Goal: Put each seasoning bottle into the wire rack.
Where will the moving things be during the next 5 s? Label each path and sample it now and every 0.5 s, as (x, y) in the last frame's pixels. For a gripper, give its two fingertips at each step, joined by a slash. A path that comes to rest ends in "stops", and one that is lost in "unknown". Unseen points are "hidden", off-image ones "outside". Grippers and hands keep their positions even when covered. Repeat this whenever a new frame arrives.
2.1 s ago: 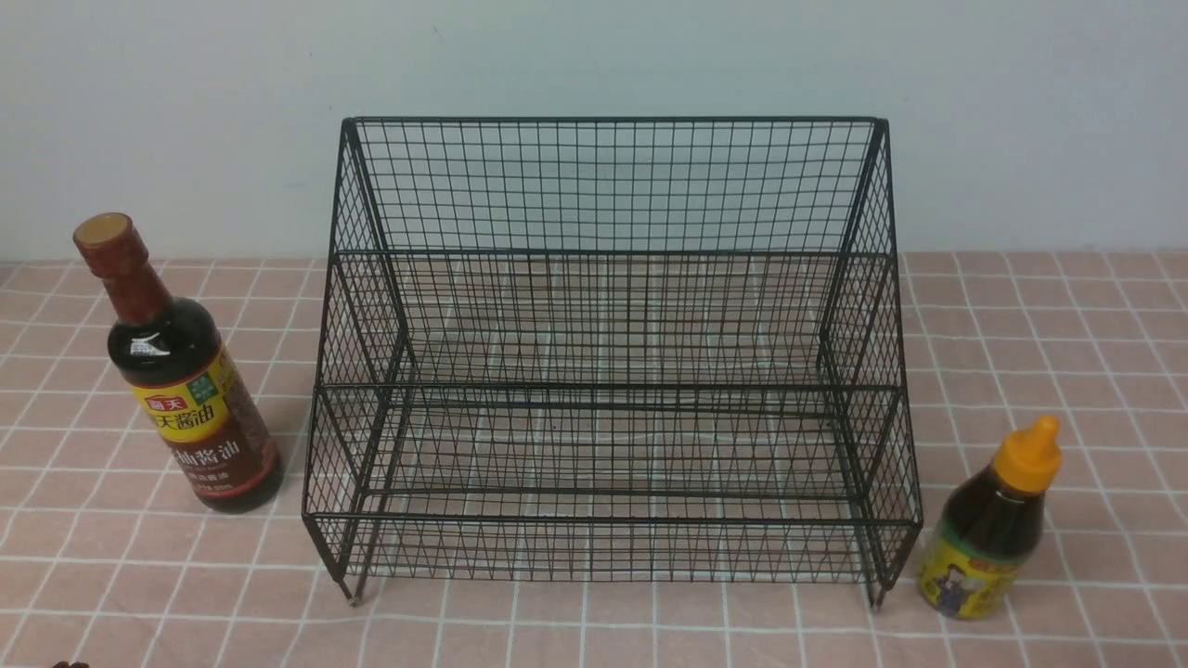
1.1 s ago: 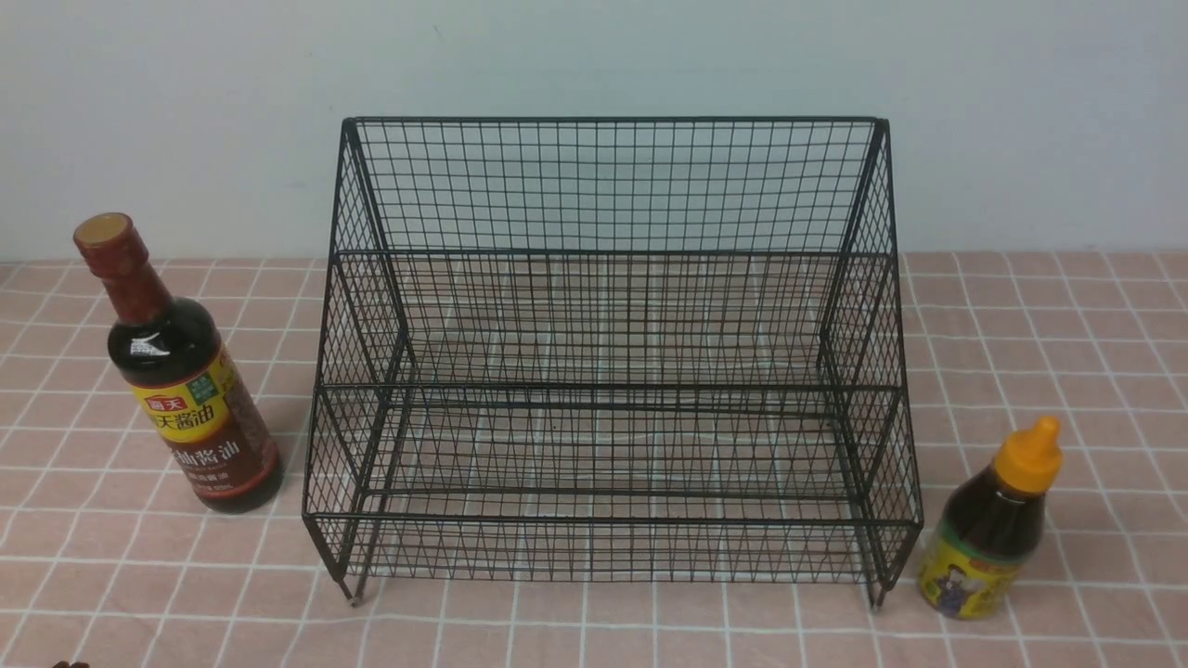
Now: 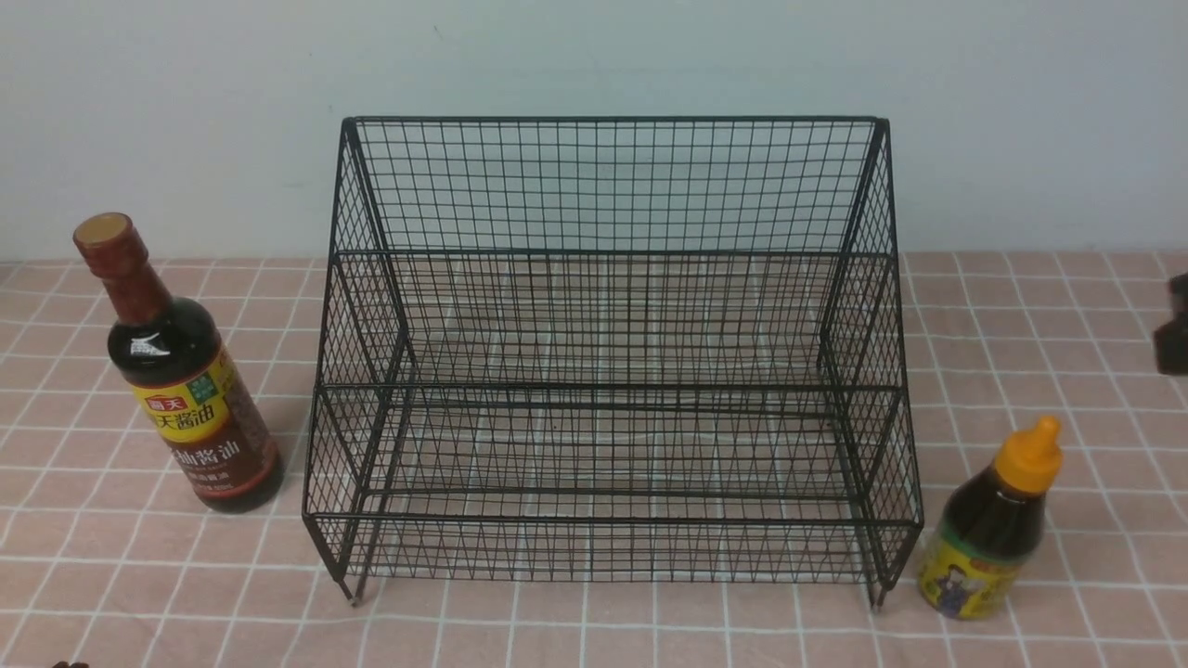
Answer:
small yellow-capped sauce bottle: (989, 523) (989, 523) (995, 476) (1010, 358) (1008, 242) (936, 216) (861, 260) (831, 295) (798, 343) (789, 380) (784, 377)
robot's right gripper: (1175, 352)/(1178, 352) (1008, 412)/(1068, 402) (979, 484)/(1073, 468) (1008, 488)/(1062, 477) (1100, 82)/(1170, 72) (935, 125)/(990, 122) (871, 164)/(921, 161) (828, 210)/(874, 204) (785, 290)/(830, 273) (771, 332)/(814, 315) (845, 180)/(932, 150)

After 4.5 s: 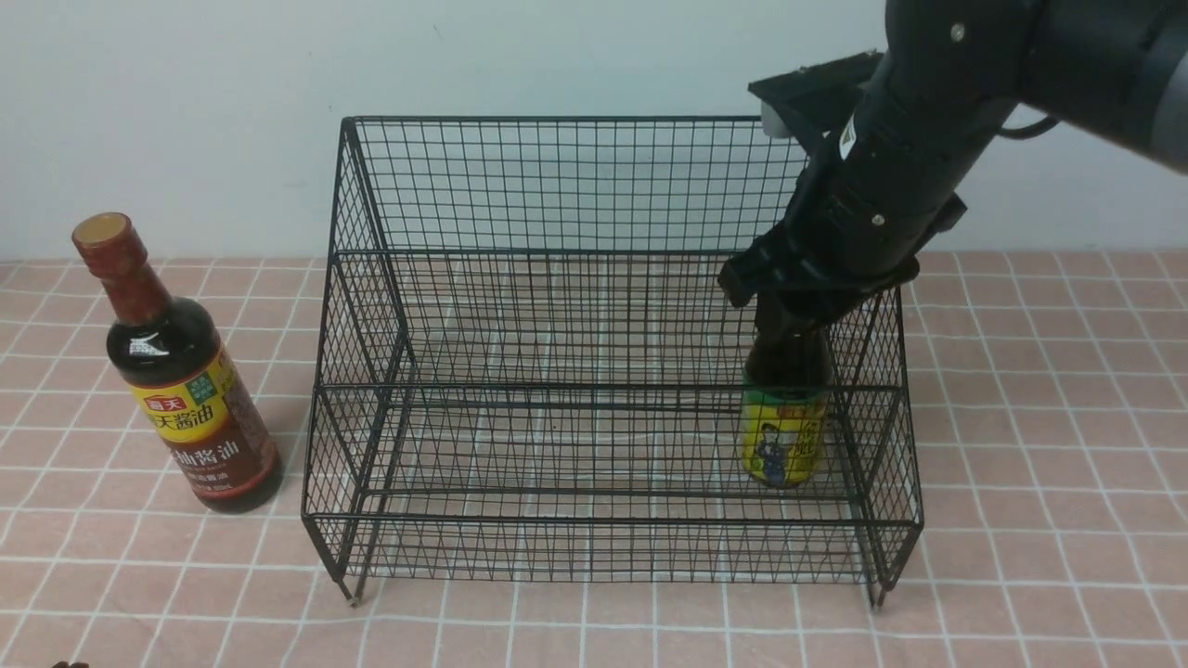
robot's left gripper: outside outside outside outside outside outside outside outside outside (83, 666)/(83, 666) outside
robot's right gripper: (771, 332)/(814, 315) (845, 180)/(932, 150) outside outside outside outside outside outside stops

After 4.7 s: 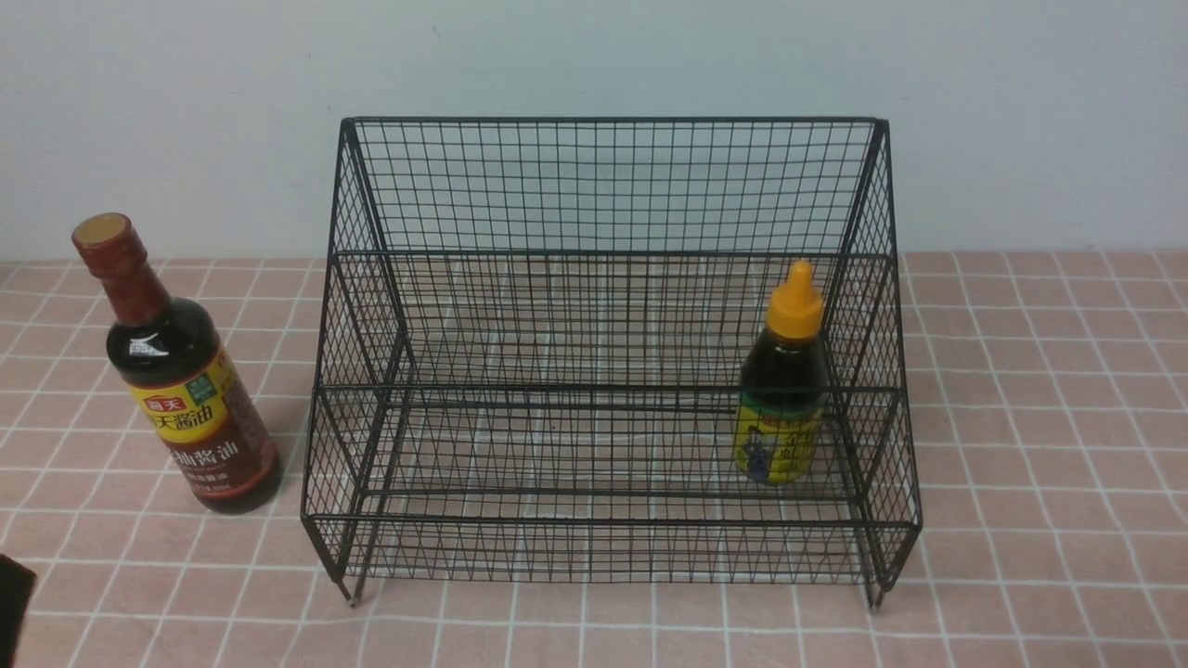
tall dark soy sauce bottle: (184, 375) (184, 375) (184, 375) (184, 375) (183, 374) (181, 373) (172, 322) (159, 179) (202, 82) (314, 79) (384, 95)
robot's left gripper: (31, 595)/(31, 595) outside (29, 291)/(30, 291) (17, 163)/(26, 163) (48, 223)/(161, 236) (94, 266)/(168, 275) (111, 256)/(156, 262) outside/(147, 12) outside outside outside

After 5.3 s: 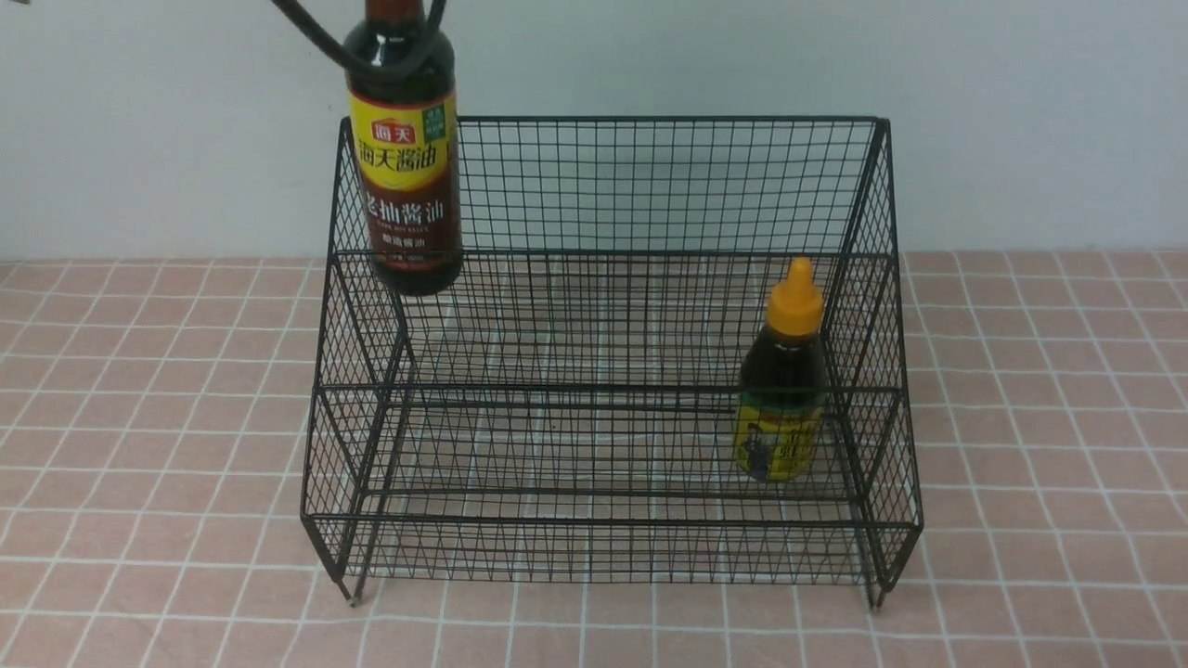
tall dark soy sauce bottle: (405, 128) (434, 230) (431, 236) (431, 241) stops
robot's left gripper: outside (431, 89)/(469, 101) (415, 111)/(456, 124) outside outside outside outside (19, 648)/(19, 648) outside outside outside

